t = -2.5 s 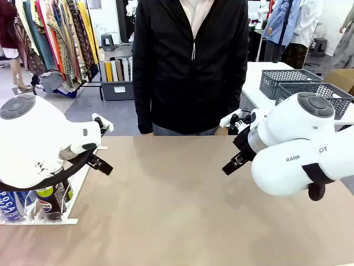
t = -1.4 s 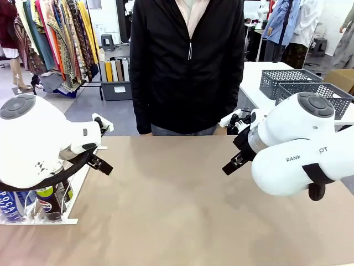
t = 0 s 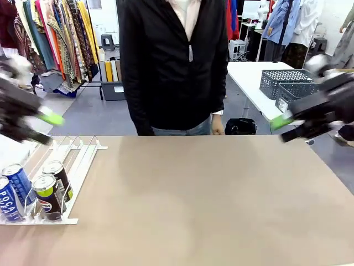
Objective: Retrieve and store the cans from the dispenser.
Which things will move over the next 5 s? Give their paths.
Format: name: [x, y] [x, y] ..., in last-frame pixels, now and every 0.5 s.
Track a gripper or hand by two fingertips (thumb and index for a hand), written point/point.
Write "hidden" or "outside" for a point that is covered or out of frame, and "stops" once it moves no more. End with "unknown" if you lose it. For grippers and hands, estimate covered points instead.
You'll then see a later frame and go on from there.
gray perforated plastic basket: [314, 101] [314, 101] [314, 101] [321, 109] [307, 145] [280, 162] [269, 168] stops
hand on the left: outside [244, 134]/[242, 140] [299, 95]/[306, 105] [296, 99]/[307, 107] [259, 113]/[264, 127] [238, 124]/[238, 139] [212, 124]/[213, 134] outside outside outside outside
hand on the right: [214, 135]/[221, 136] [250, 111]/[257, 113] [276, 88]/[280, 82] [284, 89]/[289, 85] [293, 103]/[296, 109] [281, 120]/[285, 126] [241, 125]/[240, 129] [214, 127]/[212, 131] [209, 134]/[210, 139] [205, 139]/[209, 145] [204, 139]/[209, 145]
robot's left gripper: [49, 123]/[43, 141] outside outside outside outside outside outside [10, 186]/outside [15, 186]/outside [15, 194]/outside [16, 195]/outside
robot's right gripper: [291, 139]/[283, 123] outside outside outside stops

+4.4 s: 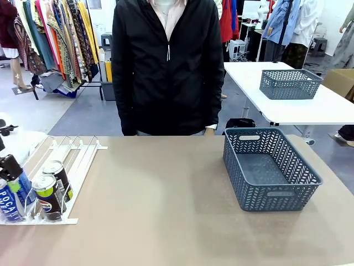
blue Pocari Sweat can: [7, 200] [7, 200] [6, 195] [3, 187] [1, 181] hidden [0, 151] [69, 151] [156, 167] [166, 182] [166, 185]
blue Pocari Sweat can: [20, 185] [20, 185] [20, 185] [19, 185] [18, 187] [12, 195] [8, 200] stops
hand on the right: [205, 139]/[209, 145] [204, 139]/[209, 145] [207, 138]/[212, 144] [213, 137]/[217, 144] [218, 137]/[222, 143] stops
robot's left gripper: [15, 193]/outside [17, 195]/outside [12, 197]/outside [12, 196]/outside outside outside outside [60, 143]/[46, 140] [170, 170]/[158, 162] [170, 189]/[159, 179] [171, 187]/[159, 178]

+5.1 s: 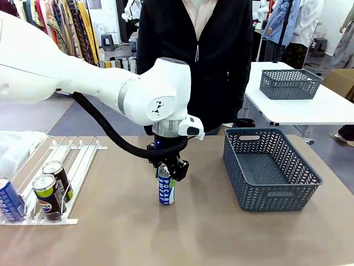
blue Pocari Sweat can: [166, 185] [166, 186] [166, 186] [174, 181] [183, 174] [211, 164] [267, 150] stops
hand on the left: outside outside [182, 123]/[184, 131] [186, 132]/[185, 141] [192, 144]/[187, 152] [217, 146]/[214, 153] [274, 135]/[281, 139] [251, 117]/[251, 125] [229, 115]/[226, 124] [208, 125]/[205, 133] [187, 134]/[183, 142]
hand on the right: [219, 136]/[223, 143] [220, 136]/[224, 143] [220, 136]/[224, 143] [221, 136]/[225, 142] [222, 135]/[226, 141] [222, 134]/[227, 141] outside [238, 132]/[242, 139] stops
robot's left gripper: [171, 188]/[159, 178] [177, 181]/[158, 167] [147, 137]/[127, 132] outside outside outside outside outside outside outside [16, 181]/outside

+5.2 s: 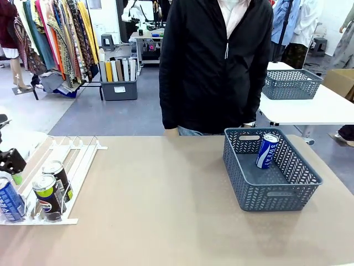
blue Pocari Sweat can: [8, 200] [8, 200] [8, 200] [7, 196] [3, 187] [0, 165] [0, 148] [54, 134] [119, 150] [168, 184] [164, 184]
hand on the left: [178, 138]/[174, 146] [173, 140]/[169, 148] [169, 140]/[165, 147] outside outside outside [157, 141]/[153, 148] [157, 141]/[153, 148] outside outside outside
hand on the right: [240, 134]/[244, 140] [240, 136]/[244, 142] [233, 137]/[238, 143] [228, 139]/[232, 144] outside outside [223, 138]/[227, 144] stops
robot's left gripper: [19, 186]/outside [21, 198]/outside [18, 199]/outside [14, 200]/outside [7, 189]/outside outside outside [47, 129]/[28, 129] [158, 158]/[145, 153] [171, 187]/[159, 180] [166, 186]/[155, 178]

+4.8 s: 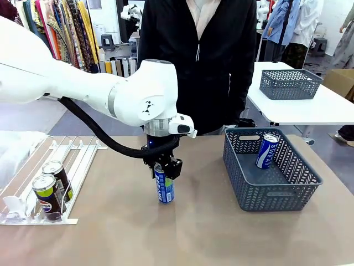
blue Pocari Sweat can: [164, 183] [163, 184] [164, 185] [164, 185] [165, 184] [175, 181] [210, 166] [246, 151] stops
hand on the left: outside outside outside [160, 136]/[156, 143] [171, 141]/[166, 149] [182, 162]/[180, 174] [215, 149]/[218, 156] [247, 135]/[256, 139] [202, 122]/[200, 127] [170, 132]/[167, 136] [181, 129]/[179, 134]
hand on the right: [224, 137]/[228, 144] [223, 137]/[227, 144] [223, 137]/[227, 144] [221, 137]/[225, 143] [218, 136]/[222, 142] [219, 133]/[223, 137] [224, 131]/[228, 137] [229, 130]/[233, 136] [238, 135]/[242, 141] [243, 136]/[247, 141] [246, 128]/[245, 133]
robot's left gripper: [167, 187]/[156, 179] [168, 185]/[153, 175] [171, 182]/[152, 169] [144, 127]/[121, 127] [18, 110]/[10, 134] outside outside outside [19, 131]/[1, 153] [32, 168]/outside [33, 168]/outside

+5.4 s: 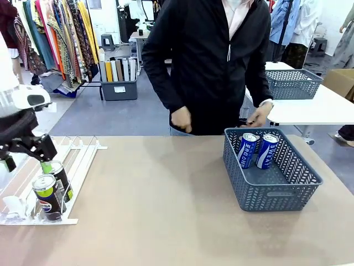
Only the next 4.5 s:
gray perforated plastic basket: [269, 168] [270, 168] [278, 153] [292, 129] [306, 106] [311, 101] [314, 101] stops
blue Pocari Sweat can: [267, 151] [267, 151] [271, 138] [278, 117] [286, 96] [290, 92] [295, 92] stops
blue Pocari Sweat can: [246, 151] [246, 150] [255, 138] [271, 119] [287, 99] [294, 95] [299, 95] stops
black and lime Pepsi can: [49, 198] [49, 198] [49, 198] [49, 198] [49, 198] [36, 176] [18, 149] [16, 148] [49, 145] [137, 150]
black and lime Pepsi can: [58, 182] [58, 182] [58, 182] [58, 182] [58, 182] [54, 189] [50, 197] stops
hand on the left: [190, 127]/[189, 132] [218, 130]/[216, 148] [243, 123]/[243, 143] [266, 111]/[270, 125] [289, 99]/[297, 106] [242, 114]/[246, 121] [179, 136]/[176, 143] [143, 141]/[139, 148] [148, 141]/[144, 149] outside
hand on the right: [248, 122]/[243, 127] [265, 127]/[269, 130] [272, 120]/[279, 122] [273, 104]/[278, 106] [274, 87]/[278, 91] [253, 104]/[258, 107] [228, 128]/[233, 130] [214, 134]/[220, 137] [214, 136]/[219, 139] [218, 135]/[223, 138]
robot's left gripper: [47, 174]/[15, 172] [59, 189]/[29, 187] [61, 192]/[32, 190] [60, 193]/[36, 192] [58, 193]/[39, 192] [46, 169]/[25, 169] [20, 136]/outside [15, 138]/outside [47, 137]/[26, 138] [164, 156]/[148, 154]

